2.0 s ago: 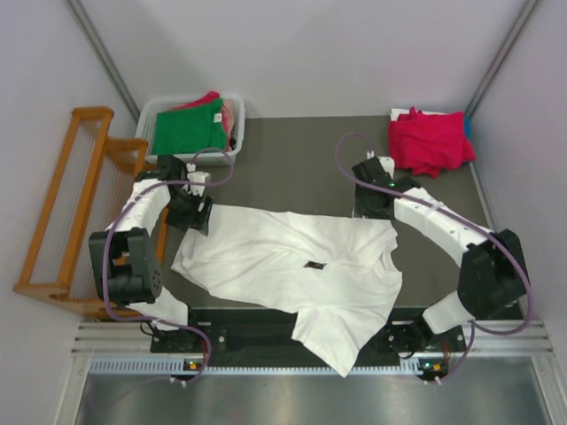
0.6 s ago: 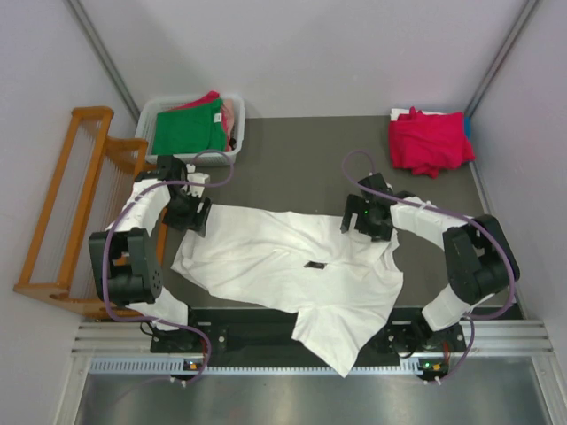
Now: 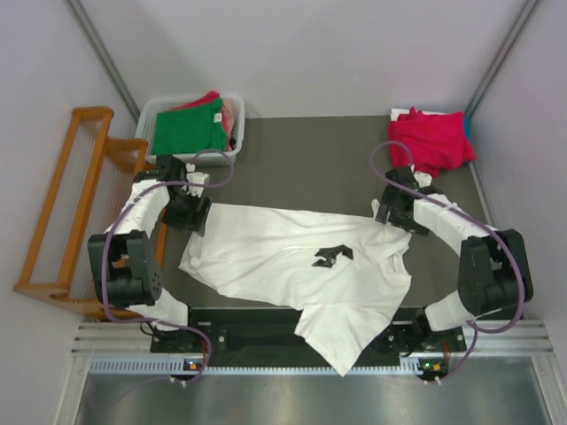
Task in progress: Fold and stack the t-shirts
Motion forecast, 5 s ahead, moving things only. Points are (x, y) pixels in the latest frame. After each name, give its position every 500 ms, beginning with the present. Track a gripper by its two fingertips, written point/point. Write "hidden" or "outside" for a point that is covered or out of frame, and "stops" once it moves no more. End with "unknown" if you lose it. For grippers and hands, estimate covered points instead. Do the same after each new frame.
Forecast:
robot's left gripper: (182, 229)/(202, 236) (182, 229)/(202, 236) (186, 224)/(206, 229) (206, 205)/(213, 206) (207, 209)/(210, 210) (204, 204)/(204, 204) (200, 193)/(200, 193) (176, 206)/(201, 211) (177, 240)/(202, 248) (181, 263)/(205, 272) (182, 259)/(206, 268)
robot's right gripper: (387, 222)/(416, 231) (365, 223)/(395, 227) (343, 245)/(373, 243) (323, 241)/(353, 236) (324, 240)/(354, 235) (326, 239)/(356, 234) (326, 239)/(356, 234) (321, 259)/(350, 249) (320, 301)/(347, 284) (323, 323)/(348, 302) (311, 319)/(334, 296)

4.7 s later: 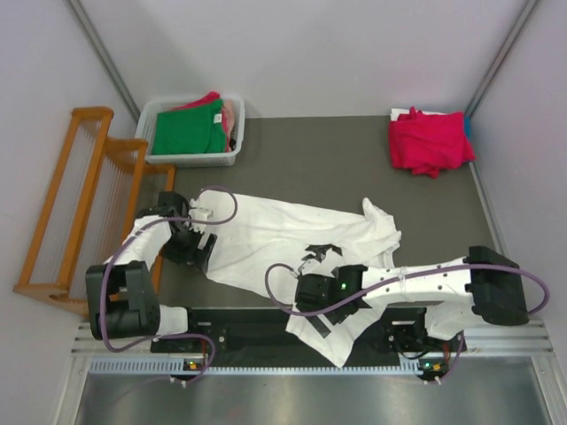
robot's left gripper: (181, 263)/(205, 272) (183, 256)/(206, 265) (182, 251)/(206, 259) (183, 245)/(206, 252) (183, 244)/(207, 252) (184, 239)/(207, 247) (183, 239)/(206, 247) (182, 239)/(203, 246) (175, 261)/(196, 269) (175, 266)/(196, 274) (187, 260)/(196, 263)
robot's right gripper: (324, 327)/(347, 304) (298, 313)/(322, 290) (296, 324)/(318, 299) (296, 336)/(316, 310) (302, 341)/(322, 317) (299, 339)/(314, 318) (307, 327)/(307, 327) (325, 321)/(325, 321) (324, 322)/(324, 322) (323, 317)/(323, 317) (321, 318)/(321, 318)

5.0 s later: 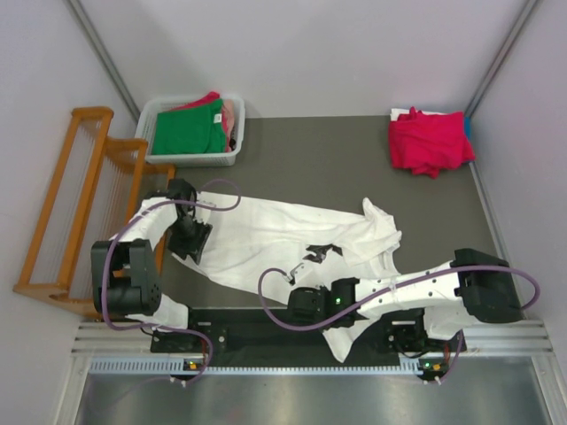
white t-shirt: (300, 256) (300, 256) (301, 255) (303, 253) (304, 250) (304, 242) (304, 237) stops
robot's left gripper: (186, 259)/(198, 264) (182, 257)/(199, 264) (184, 257)/(198, 262) (191, 260)/(191, 260) (188, 237)/(188, 237) (192, 219)/(192, 219) (192, 216)/(192, 216) (192, 220)/(192, 220) (196, 209)/(196, 209) (188, 200)/(213, 209) (186, 188)/(213, 197)
robot's right gripper: (321, 318)/(321, 318) (321, 318)/(321, 318) (321, 319)/(321, 319) (322, 318)/(322, 318) (327, 298)/(327, 298) (346, 252)/(346, 252) (346, 234)/(346, 234) (347, 232)/(347, 232) (352, 231)/(352, 231) (354, 232)/(354, 232) (343, 240)/(366, 234)

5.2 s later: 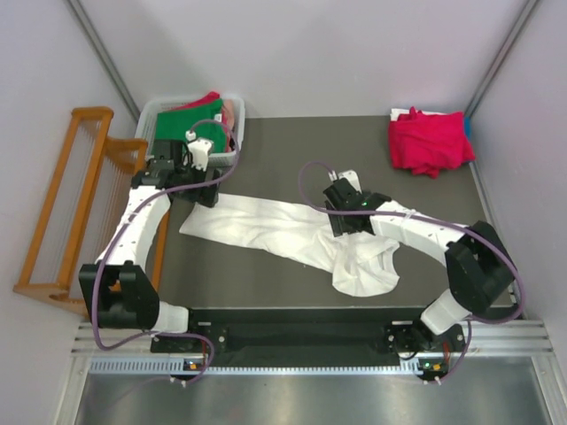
robot's left gripper: (189, 190)/(216, 201) (196, 211)/(221, 222) (196, 213)/(221, 224) (195, 211)/(220, 223) (194, 212)/(219, 224) (192, 216)/(217, 228) (189, 215)/(214, 228) (188, 215)/(213, 228) (187, 215)/(212, 228) (195, 205)/(219, 217) (200, 208)/(223, 220)
robot's right gripper: (342, 227)/(365, 221) (337, 258)/(356, 251) (339, 269)/(350, 266) (340, 275)/(350, 272) (344, 270)/(345, 270) (358, 237)/(358, 237) (377, 226)/(377, 226) (384, 220)/(384, 220) (375, 216)/(406, 217) (343, 221)/(375, 219) (335, 251)/(365, 248)

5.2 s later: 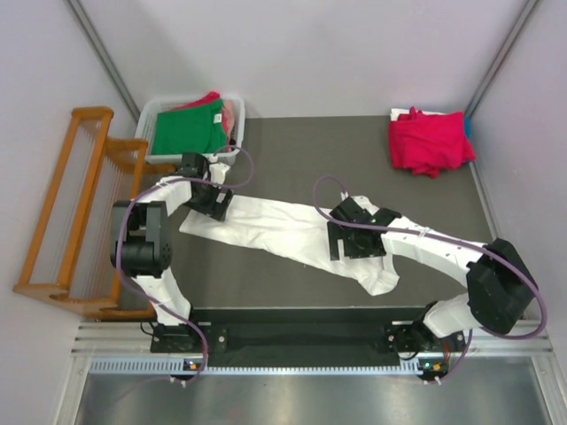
white t-shirt: (305, 236) (304, 235) (302, 232) (302, 231) (302, 228) (301, 224) (301, 220) stops
robot's left gripper: (199, 209)/(222, 220) (192, 212)/(215, 223) (191, 210)/(214, 222) (188, 207)/(212, 220) (195, 208)/(217, 220) (193, 221)/(214, 235) (188, 219)/(209, 235) (197, 209)/(217, 223) (197, 205)/(217, 219) (193, 205)/(212, 221) (197, 198)/(216, 213)
robot's right gripper: (336, 256)/(367, 254) (342, 271)/(372, 269) (355, 255)/(385, 256) (355, 254)/(385, 255) (356, 253)/(386, 254) (356, 237)/(386, 237) (354, 226)/(383, 224) (366, 215)/(397, 219) (355, 222)/(385, 226) (353, 227)/(382, 231) (356, 230)/(384, 236)

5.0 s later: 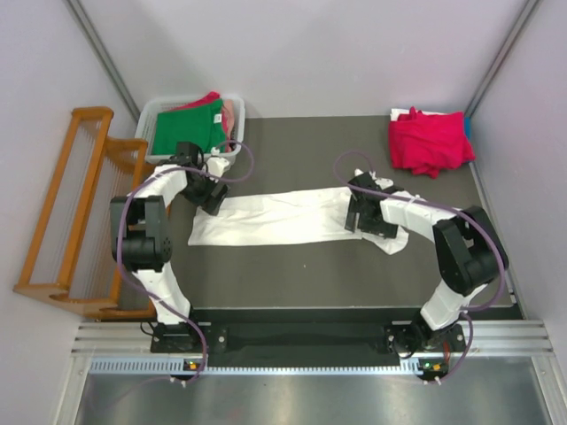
robot's left gripper: (196, 199)/(216, 214) (200, 199)/(219, 214) (200, 205)/(218, 223) (202, 209)/(219, 227) (205, 203)/(222, 220) (205, 205)/(222, 222) (204, 206)/(222, 224) (213, 221)/(229, 239) (201, 186)/(220, 203) (203, 195)/(222, 210) (202, 198)/(221, 216)
robot's right gripper: (356, 230)/(384, 236) (360, 232)/(389, 237) (358, 222)/(387, 225) (363, 225)/(392, 230) (362, 203)/(392, 208) (369, 217)/(398, 221) (368, 212)/(396, 214) (366, 208)/(394, 210) stops

